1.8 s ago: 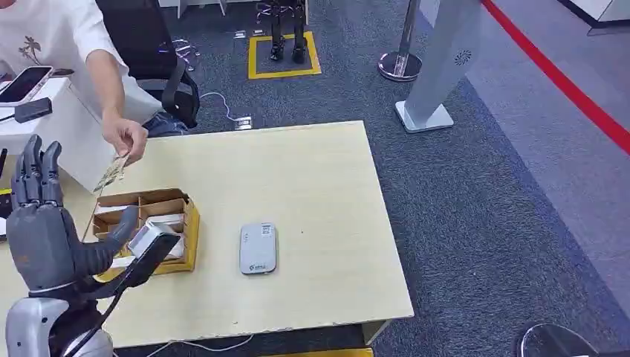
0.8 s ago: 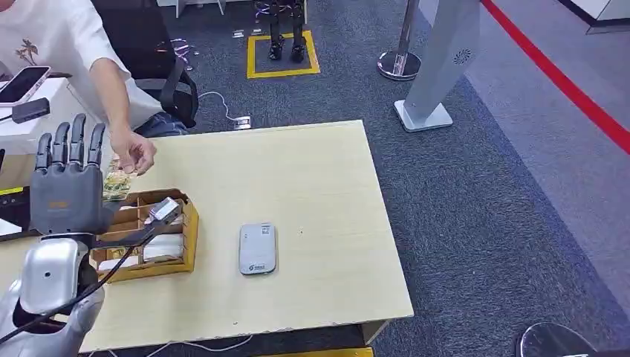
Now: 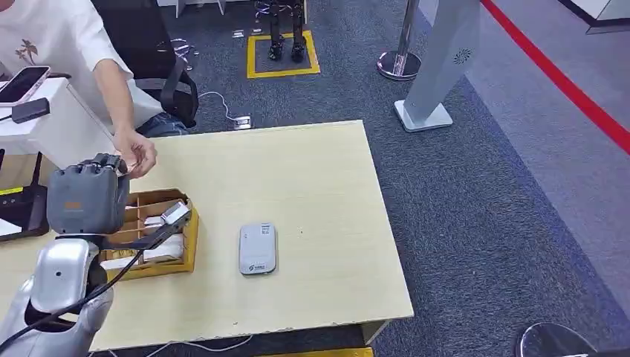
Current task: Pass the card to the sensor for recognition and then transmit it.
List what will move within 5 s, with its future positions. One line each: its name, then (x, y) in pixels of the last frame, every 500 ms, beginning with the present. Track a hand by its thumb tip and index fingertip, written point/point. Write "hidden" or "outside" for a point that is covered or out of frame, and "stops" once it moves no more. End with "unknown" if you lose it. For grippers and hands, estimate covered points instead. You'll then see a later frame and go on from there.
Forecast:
yellow patterned card: (117, 178) (136, 183) (153, 196) (196, 203) (240, 210) (269, 219) (279, 231) hidden hidden hidden hidden
grey robot hand: (124, 178)/(121, 164) (148, 183)/(145, 170) (162, 194)/(157, 181) (206, 202)/(203, 189) (250, 210)/(248, 197) (278, 220)/(276, 207) (282, 233)/(280, 220) (270, 243)/(268, 230) (272, 250)/(270, 237) (274, 257)/(272, 245) (263, 247)/(260, 235)
human hand: (130, 167)/(132, 176) (124, 158)/(131, 164) (116, 170)/(124, 178) (117, 168)/(123, 177) (117, 167)/(122, 176) stops

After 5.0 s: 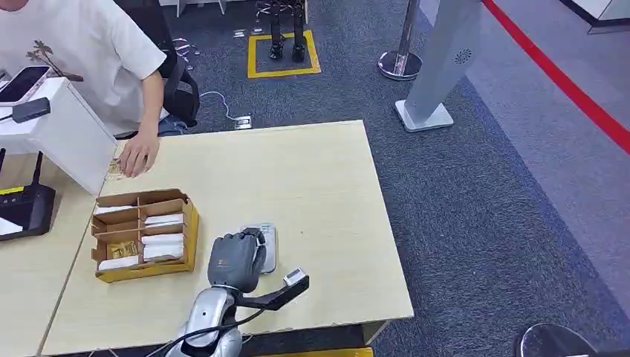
yellow patterned card: hidden (188, 195) (156, 167) (123, 138) (116, 133) hidden hidden (114, 171) stops
grey robot hand: (263, 247)/(260, 235) (200, 194)/(196, 182) (165, 168)/(161, 154) (131, 141)/(125, 127) (127, 136)/(103, 89) (146, 165)/(119, 99) (161, 218)/(147, 154) (166, 259)/(158, 197) (161, 272)/(159, 210) (157, 285)/(160, 224) (162, 283)/(169, 222)
human hand: (119, 164)/(123, 175) (133, 148)/(136, 159) (126, 137)/(130, 146) (119, 127)/(124, 134) (120, 128)/(127, 135) (126, 147)/(134, 155) (125, 154)/(130, 164) (122, 153)/(125, 164) stops

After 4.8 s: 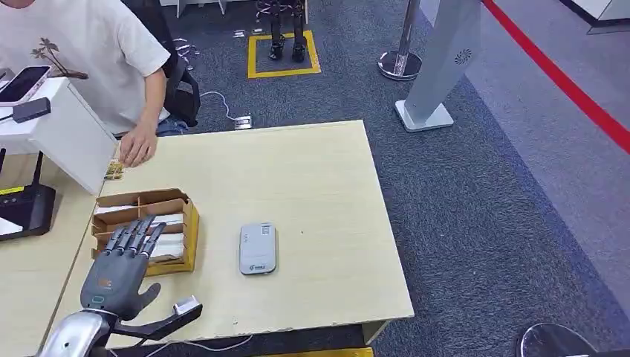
grey robot hand: (159, 285)/(163, 224) (162, 283)/(171, 222) (158, 290)/(169, 230) (154, 300)/(164, 238) (151, 296)/(158, 234) (152, 280)/(155, 219) (156, 282)/(158, 221) (157, 278)/(158, 218) (165, 277)/(164, 218) stops

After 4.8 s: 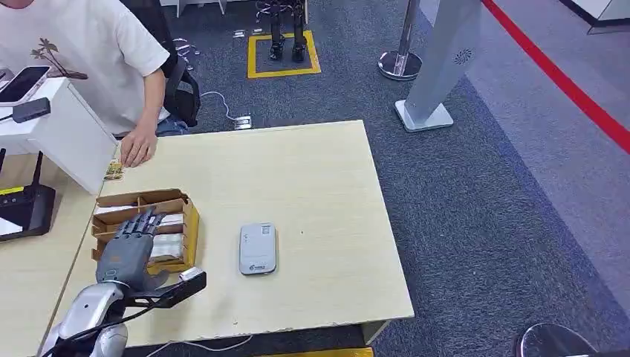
tan card: hidden hidden hidden hidden hidden (160, 258) (159, 260) (142, 223) (110, 169) (84, 157) (95, 153)
grey robot hand: (165, 272)/(163, 214) (162, 275)/(159, 217) (162, 281)/(159, 222) (162, 286)/(158, 227) (160, 284)/(157, 229) (156, 273)/(156, 244) (154, 265)/(153, 252) (136, 227)/(134, 213) (102, 174)/(99, 160) (74, 161)/(71, 148) (95, 159)/(84, 136)
human hand: (122, 155)/(124, 165) (122, 155)/(124, 165) (122, 155)/(124, 165) (122, 155)/(124, 165) (122, 155)/(124, 165) (122, 155)/(124, 165) (122, 155)/(125, 165) (122, 153)/(125, 163) (115, 146)/(125, 159) (95, 138)/(108, 156) (101, 147)/(100, 159)

